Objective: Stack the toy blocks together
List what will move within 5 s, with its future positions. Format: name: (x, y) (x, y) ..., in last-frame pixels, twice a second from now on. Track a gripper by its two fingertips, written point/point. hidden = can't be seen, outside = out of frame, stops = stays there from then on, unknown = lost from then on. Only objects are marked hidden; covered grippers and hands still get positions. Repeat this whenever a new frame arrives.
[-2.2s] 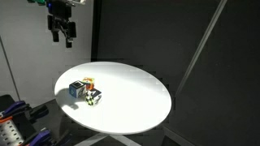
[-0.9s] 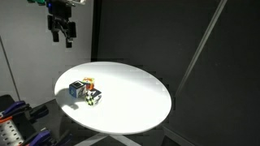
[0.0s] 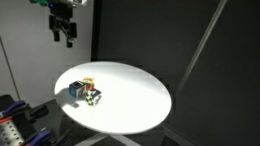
gripper: (69, 48)/(57, 42) (74, 47)/(63, 41) (81, 50)/(70, 45) (85, 58)/(73, 53) (90, 63)/(78, 58) (91, 63)/(79, 59) (92, 63)/(80, 59) (92, 66)/(80, 63) (91, 69)/(79, 66) (92, 72)/(81, 69) (93, 75)/(82, 72)

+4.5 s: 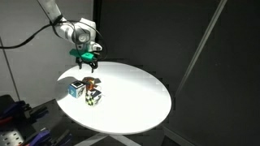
orange multicolored toy block: (88, 84) (88, 84) (88, 84) (88, 84) (88, 84) (88, 84) (88, 84) (89, 84) (90, 82) (91, 79) (91, 76)
gripper: (92, 72)/(81, 69) (93, 75)/(82, 72) (94, 77)/(83, 74) (94, 78)/(83, 75) (94, 80)/(83, 77) (94, 81)/(82, 78) (93, 82)/(82, 80) (92, 82)/(85, 81) (94, 80)/(89, 79) (94, 77)/(90, 76) (94, 74)/(89, 72)

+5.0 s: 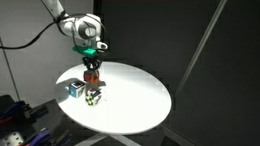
orange multicolored toy block: (91, 76) (92, 75) (92, 76) (93, 79) (93, 82) (93, 84) (94, 85) (95, 86) stops
gripper: (94, 74)/(89, 72) (94, 72)/(89, 70) (95, 73)/(90, 71) (95, 76)/(91, 74) (96, 79)/(91, 77) (95, 82)/(90, 79) (96, 82)/(92, 80) (97, 84)/(93, 81) (97, 85)/(92, 82) (99, 85)/(90, 80) (100, 85)/(90, 79)

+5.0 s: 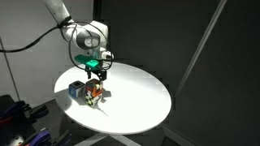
gripper: (100, 85)/(90, 79) (100, 80)/(89, 75) (96, 74)/(84, 69) (91, 69)/(79, 65) (86, 70)/(74, 66) (84, 76)/(74, 72) (81, 84)/(71, 79) (80, 84)/(71, 79) stops

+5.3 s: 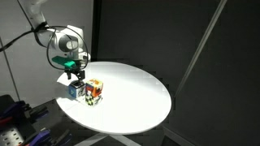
blue and black toy block: (78, 89) (78, 89) (78, 89) (78, 89) (78, 89) (78, 90) (78, 90) (78, 90) (78, 87) (78, 82) (78, 76)
gripper: (79, 84)/(70, 80) (80, 84)/(71, 80) (81, 86)/(72, 82) (81, 87)/(72, 82) (81, 87)/(72, 83) (82, 89)/(73, 84) (80, 89)/(74, 86) (79, 88)/(76, 86) (79, 85)/(77, 84) (79, 80)/(77, 79) (79, 74)/(76, 73)

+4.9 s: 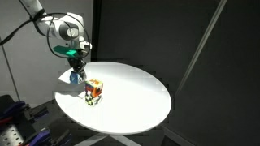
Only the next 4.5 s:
blue and black toy block: (78, 77) (80, 72) (81, 69) (85, 70) (88, 71) (89, 73) (91, 73) (94, 74) (94, 75) (94, 76)
gripper: (78, 75)/(76, 74) (80, 70)/(78, 69) (82, 67)/(79, 66) (86, 68)/(83, 67) (88, 69)/(86, 68) (89, 70)/(86, 69) (92, 70)/(89, 69) (94, 71)/(92, 70) (95, 72)/(93, 71) (95, 73)/(93, 73)

